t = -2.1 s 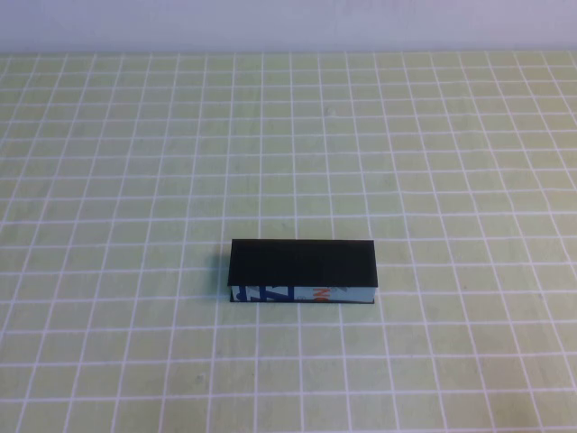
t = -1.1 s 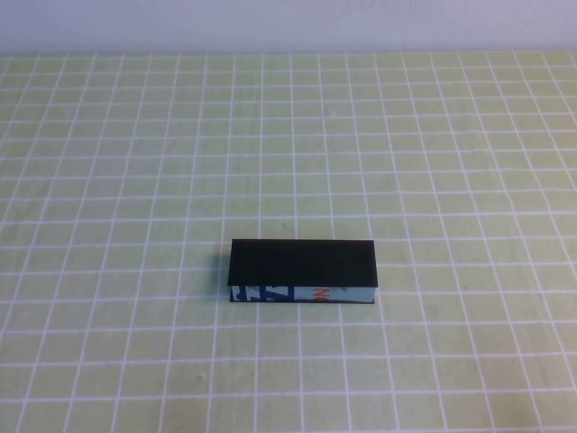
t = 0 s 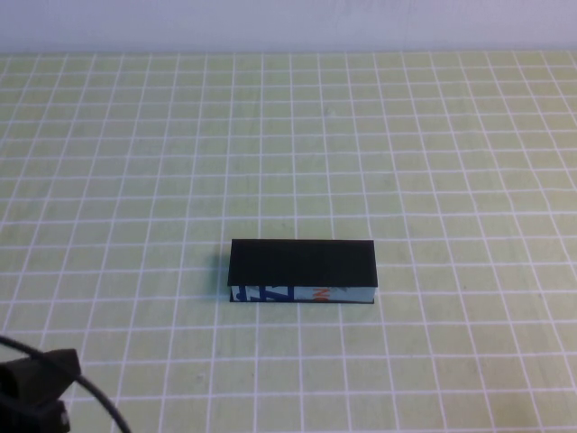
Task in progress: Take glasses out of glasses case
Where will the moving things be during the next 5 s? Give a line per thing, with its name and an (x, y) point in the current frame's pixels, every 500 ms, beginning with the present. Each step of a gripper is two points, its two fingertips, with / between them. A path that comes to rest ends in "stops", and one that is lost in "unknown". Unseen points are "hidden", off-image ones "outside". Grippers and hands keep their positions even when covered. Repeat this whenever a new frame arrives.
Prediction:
robot's left gripper: (68, 365)/(68, 365) (136, 257)/(136, 257) (216, 212)/(217, 212) (229, 210)/(229, 210) (228, 208)/(228, 208) (233, 221)/(233, 221) (252, 213)/(252, 213) (249, 230)/(249, 230) (250, 232)/(250, 232) stops
robot's right gripper: outside outside outside outside outside outside (567, 341)/(567, 341) (436, 253)/(436, 253) (331, 312)/(336, 302) (301, 297)/(310, 263) (306, 301)/(311, 271)

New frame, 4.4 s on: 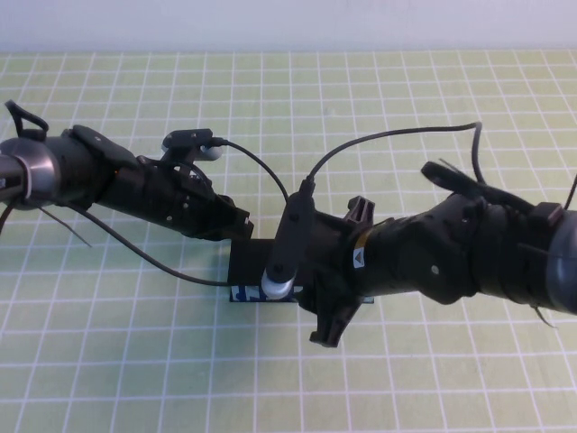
robot's left gripper: (251, 232)/(251, 232) (252, 234)/(252, 234) (253, 236)/(253, 236) (255, 234)/(255, 234) (206, 164)/(207, 164) (224, 242)/(224, 242) (240, 246)/(240, 246) (249, 254)/(249, 254) (250, 256)/(250, 256) (251, 242)/(251, 242) (245, 251)/(245, 251)
robot's right gripper: (299, 295)/(310, 261) (305, 303)/(311, 270) (303, 293)/(306, 269) (304, 275)/(304, 272) (303, 257)/(303, 256) (305, 239)/(305, 238) (304, 236)/(304, 235) (302, 234)/(302, 233) stops

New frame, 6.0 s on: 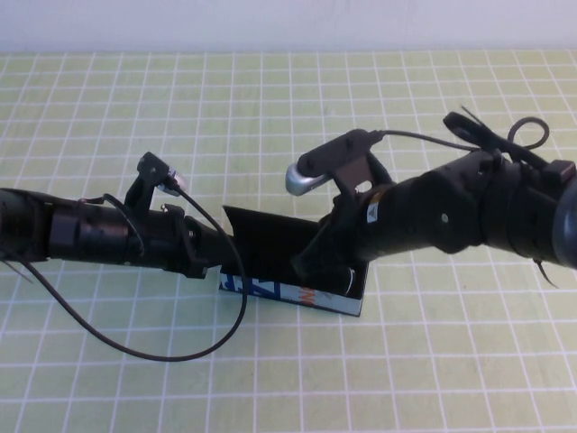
black-framed glasses: (300, 273) (300, 273) (299, 276) (298, 278) (298, 278) (298, 278) (299, 277) (300, 274) (301, 271) (303, 255) (301, 178)
robot's left gripper: (245, 253)/(245, 253) (245, 253)/(245, 253) (245, 253)/(245, 253) (232, 211)/(232, 211) (222, 215)/(222, 215) (222, 216)/(222, 216) (222, 216)/(222, 216) (222, 217)/(222, 217) (223, 218)/(223, 218) (227, 214)/(227, 214) (214, 148)/(214, 148)
robot's right gripper: (318, 243)/(318, 243) (318, 221)/(318, 221) (318, 227)/(319, 227) (302, 237)/(302, 237) (288, 289)/(295, 265) (283, 272)/(289, 251) (289, 274)/(295, 253) (289, 279)/(295, 259) (291, 272)/(293, 264) (289, 264)/(290, 262) (290, 176)/(291, 174)

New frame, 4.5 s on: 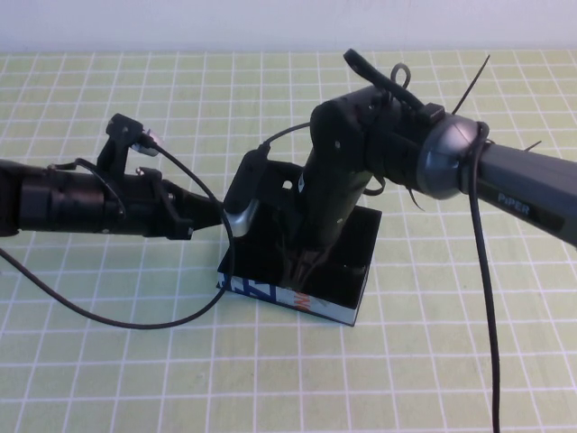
black-framed glasses: (303, 255) (301, 178) (430, 218) (446, 284) (439, 297) stops
robot's left gripper: (227, 214)/(227, 214) (214, 148)/(214, 148) (211, 151)/(211, 151) (203, 150)/(203, 150) (203, 150)/(203, 151) (200, 141)/(200, 141) (126, 155)/(126, 155) (53, 282)/(53, 282) outside outside outside
robot's right gripper: (289, 264)/(290, 262) (290, 176)/(291, 174) (447, 178)/(448, 178) (439, 277)/(440, 277) (426, 279)/(449, 284) (475, 247)/(486, 248) outside outside outside outside outside

